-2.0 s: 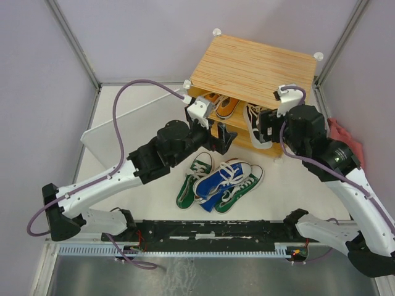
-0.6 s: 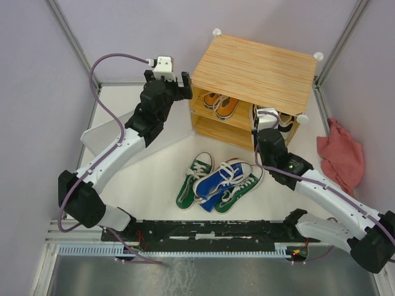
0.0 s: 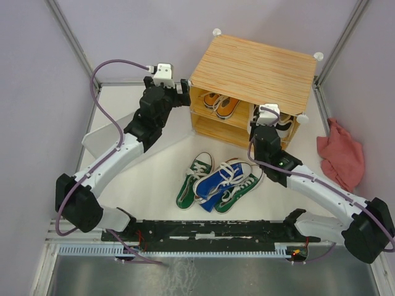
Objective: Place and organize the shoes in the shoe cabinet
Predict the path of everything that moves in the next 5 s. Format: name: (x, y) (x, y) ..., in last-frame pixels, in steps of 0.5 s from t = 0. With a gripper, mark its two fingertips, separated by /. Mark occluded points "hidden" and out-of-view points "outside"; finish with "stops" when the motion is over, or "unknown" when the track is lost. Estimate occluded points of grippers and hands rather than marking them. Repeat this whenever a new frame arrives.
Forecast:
wooden shoe cabinet: (252, 92) (252, 92) (252, 92) (252, 92) (252, 92) (252, 93) (253, 97) (254, 102) (255, 106) stops
translucent white cabinet door: (141, 131) (141, 133) (142, 133) (142, 134) (143, 135) (144, 137) (143, 139) (141, 142) (140, 145) stops
black and white sneaker: (259, 117) hidden hidden hidden hidden hidden hidden hidden hidden (265, 124) (265, 124)
black and white sneaker: (285, 118) (283, 117) (282, 116) (281, 115) hidden hidden hidden hidden hidden (284, 132) (284, 132)
orange sneaker: (214, 96) (214, 96) (214, 96) (214, 96) (214, 96) (214, 96) (215, 100) (216, 104) (216, 108) stops
orange sneaker: (231, 102) (231, 102) (231, 102) (231, 102) (231, 102) (231, 102) (232, 107) (232, 111) (233, 115) stops
robot's left gripper: (165, 85)/(188, 86) (163, 86)/(186, 87) (163, 86)/(186, 88) (162, 87)/(185, 89) (160, 90)/(183, 92) (161, 91)/(184, 94) (161, 93)/(184, 96) (158, 93)/(181, 96) (155, 92)/(178, 95) (162, 91)/(185, 97) (202, 147)/(219, 165)
robot's right gripper: (260, 121)/(260, 121) (258, 116)/(258, 116) (258, 113)/(258, 113) (252, 113)/(264, 114) (244, 121)/(257, 116) (241, 111)/(262, 98) (247, 99)/(259, 90) (250, 103)/(251, 103) (244, 120)/(258, 108) (246, 111)/(266, 95) (255, 105)/(278, 97)

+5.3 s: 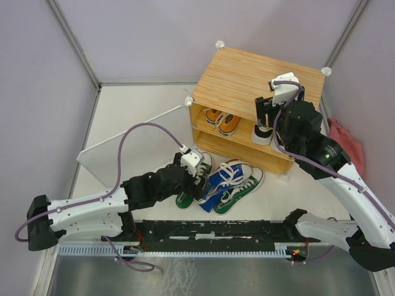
blue sneaker: (222, 179) (221, 177) (213, 169) (205, 162) (199, 159) (199, 160) (201, 163) (200, 164) (199, 165) (200, 161) (201, 158)
blue sneaker: (220, 186) (219, 185) (214, 183) (211, 181) (209, 176) (210, 175) (210, 175) (211, 175) (211, 176) (214, 173) (215, 171)
robot's left gripper: (193, 170)/(210, 184) (202, 180)/(214, 188) (198, 180)/(205, 182) (189, 175)/(195, 174) (188, 172)/(194, 169) (184, 172)/(198, 163) (181, 171)/(198, 166) (196, 177)/(214, 178) (195, 179)/(196, 179) (206, 171)/(206, 171) (207, 166)/(208, 166)
robot's right gripper: (261, 104)/(285, 98) (261, 107)/(284, 101) (262, 108)/(286, 102) (264, 108)/(288, 103) (264, 108)/(287, 103) (262, 113)/(284, 107) (254, 128)/(272, 118) (249, 134)/(266, 123) (253, 135)/(271, 125) (254, 131)/(273, 121) (259, 128)/(279, 119)

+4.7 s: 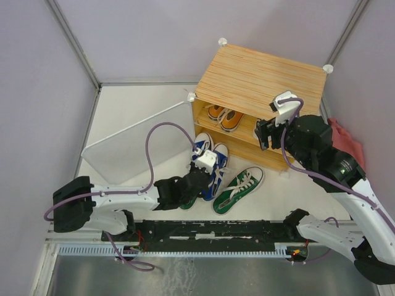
blue sneaker: (201, 160) (201, 159) (204, 160) (207, 149) (210, 140) (212, 134) (212, 128) hidden (213, 128) stops
robot's left gripper: (209, 168)/(209, 168) (206, 164)/(206, 165) (208, 165)/(209, 165) (211, 151)/(212, 152) (216, 139)/(216, 139) (217, 133)/(217, 134) (213, 128)/(214, 128) (211, 126)/(216, 131) (198, 129)/(214, 143) (215, 173)/(227, 188) (206, 182)/(217, 190)

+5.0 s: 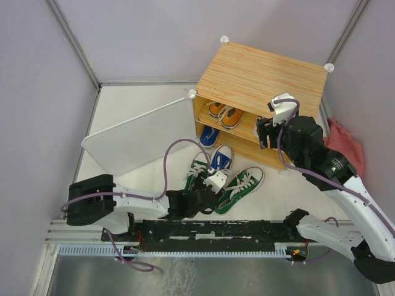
blue sneaker: (218, 173) (225, 178) (226, 166) (235, 152) (239, 142) (236, 133) stops
robot's left gripper: (205, 181)/(217, 191) (212, 184)/(212, 184) (213, 171)/(213, 171) (226, 157)/(226, 157) (229, 145)/(229, 145) (228, 133)/(228, 133) (229, 131)/(229, 131) (227, 130)/(231, 130) (217, 129)/(236, 132) (208, 139)/(223, 142) (203, 138)/(213, 140)

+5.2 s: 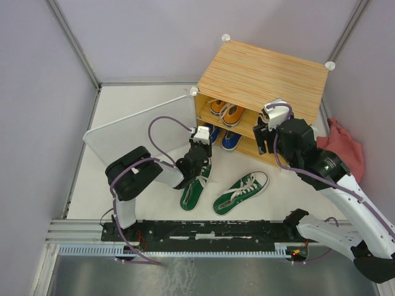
robot's left gripper: (204, 137)/(210, 138) (214, 131)/(216, 131) (203, 130)/(214, 132) (199, 135)/(218, 140) (221, 143)/(238, 150) (226, 137)/(230, 138) (228, 132)/(230, 132) (219, 133)/(234, 136) (206, 147)/(225, 152) (191, 187)/(210, 193) (188, 190)/(203, 193)
robot's right gripper: (257, 137)/(277, 128) (258, 137)/(277, 128) (257, 138)/(277, 129) (257, 138)/(277, 129) (259, 138)/(279, 129) (260, 137)/(280, 129) (260, 138)/(280, 130) (260, 138)/(281, 130) (261, 141)/(281, 133) (260, 143)/(280, 136) (259, 146)/(279, 138)

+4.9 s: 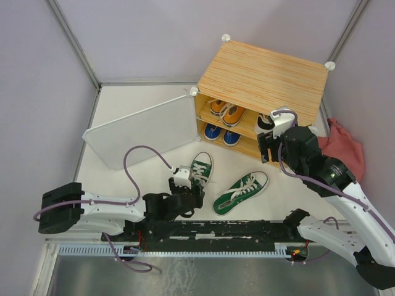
green sneaker: (196, 181) (198, 181) (193, 184) (214, 179) (233, 172) (250, 164) hidden hidden (279, 146) stops
robot's left gripper: (187, 189)/(203, 192) (200, 192)/(202, 193) (195, 194)/(195, 194) (211, 189)/(212, 189) (237, 180)/(237, 180) (255, 167)/(256, 168) (270, 156)/(271, 156) (277, 152)/(277, 152) (275, 148)/(293, 155) (245, 154)/(261, 166) (213, 181)/(225, 197)
robot's right gripper: (259, 146)/(279, 138) (258, 146)/(277, 138) (258, 148)/(278, 140) (262, 146)/(282, 139) (271, 139)/(293, 132) (277, 141)/(299, 134) (279, 142)/(302, 135) (285, 146)/(308, 139) (286, 148)/(310, 141) (285, 148)/(308, 141) (282, 150)/(304, 143)

